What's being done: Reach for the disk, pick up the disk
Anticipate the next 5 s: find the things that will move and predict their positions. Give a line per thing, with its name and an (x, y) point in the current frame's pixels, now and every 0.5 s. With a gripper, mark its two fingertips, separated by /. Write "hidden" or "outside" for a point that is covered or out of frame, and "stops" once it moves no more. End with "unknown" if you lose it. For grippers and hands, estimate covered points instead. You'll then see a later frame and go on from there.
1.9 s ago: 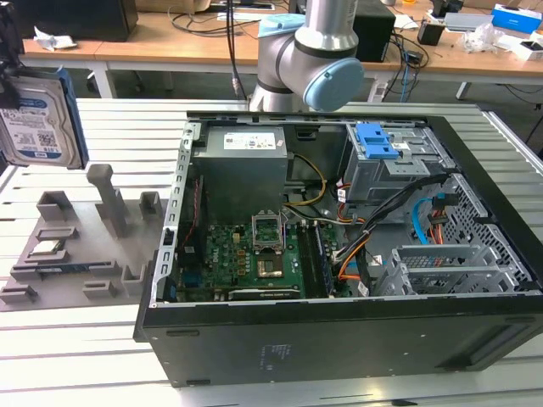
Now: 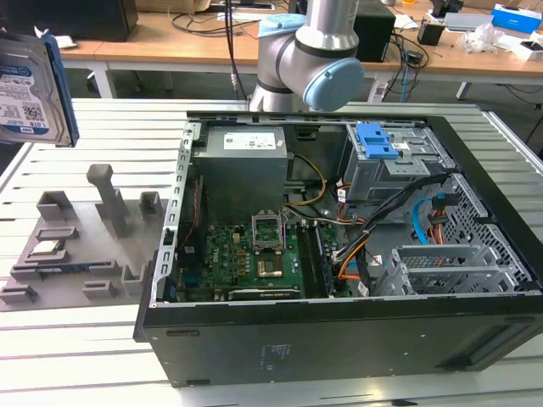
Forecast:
hard disk in blue caddy: (25, 92) (22, 82) (19, 72) (16, 63) (13, 53) (10, 43) (8, 33) (5, 21) stops

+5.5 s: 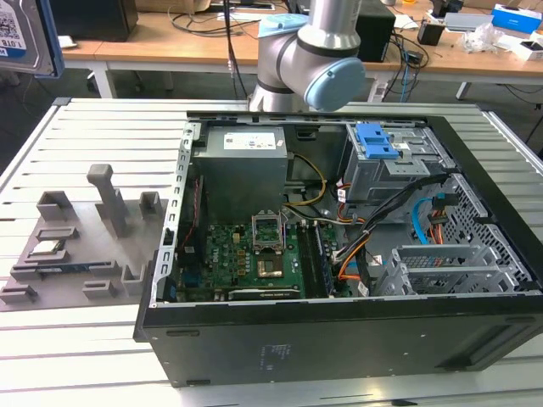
hard disk in blue caddy: (10, 20) (14, 20) (20, 20) (28, 20) (40, 20) (54, 20) (69, 20) (83, 20) (98, 20) (113, 20) (127, 20)

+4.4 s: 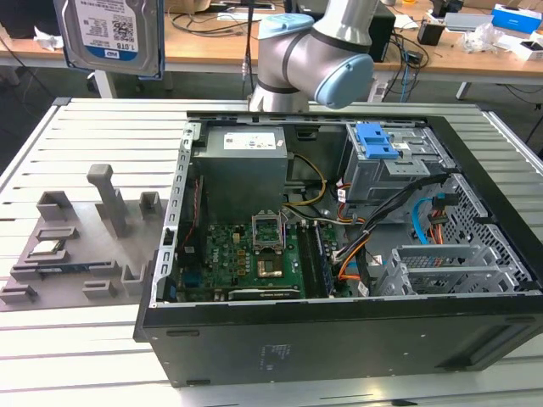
hard disk in blue caddy: (110, 20) (124, 20) (138, 20) (150, 20) (163, 21) (182, 21) (201, 21) (218, 21) (233, 22) (248, 22) (263, 22)

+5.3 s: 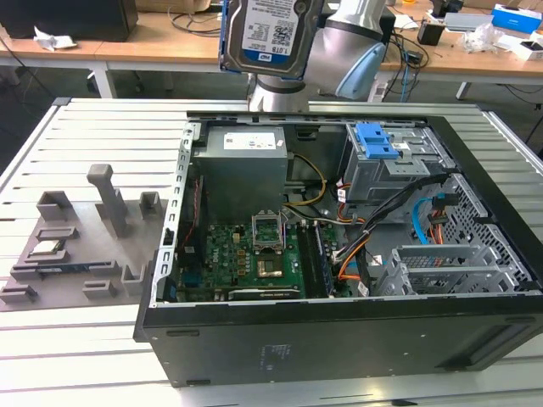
hard disk in blue caddy: (272, 22) (286, 22) (300, 22) (314, 22) (327, 23) (339, 23) (353, 23) (368, 24) (380, 24) (390, 24) (401, 24)

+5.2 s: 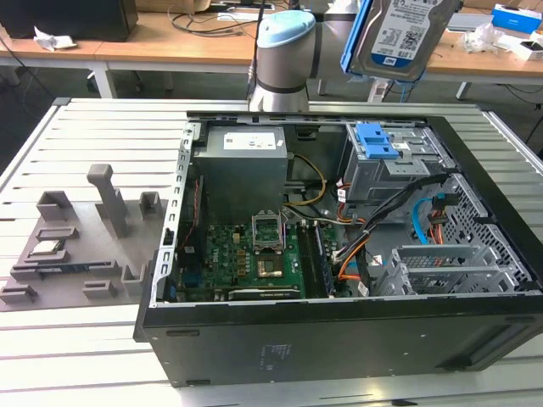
hard disk in blue caddy: (405, 24) (419, 24) (434, 24) (443, 25) (444, 25) (446, 26) (450, 29) (452, 31) (457, 36) (461, 39) (465, 42)

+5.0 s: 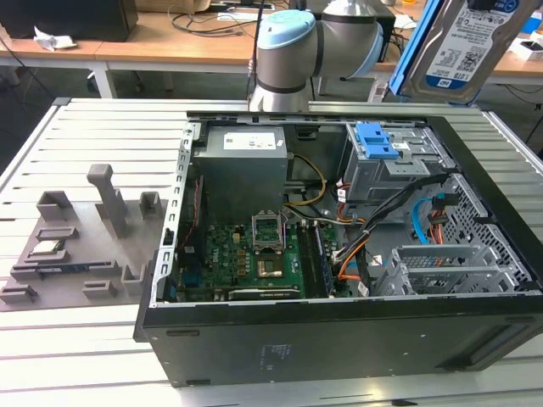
hard disk in blue caddy: (465, 42) (468, 46) (472, 49) (475, 53) (479, 57) (483, 61) (487, 64) (492, 69) (496, 73) (501, 77) (505, 81)
robot gripper: (480, 9)/(473, 2) (484, 12)/(477, 5) (489, 15)/(480, 8) (493, 18)/(484, 11) (497, 22)/(489, 14) (502, 25)/(494, 17) (507, 29)/(499, 20) (513, 33)/(504, 25) (519, 37)/(509, 29) (524, 41)/(514, 32) (529, 45)/(520, 36)

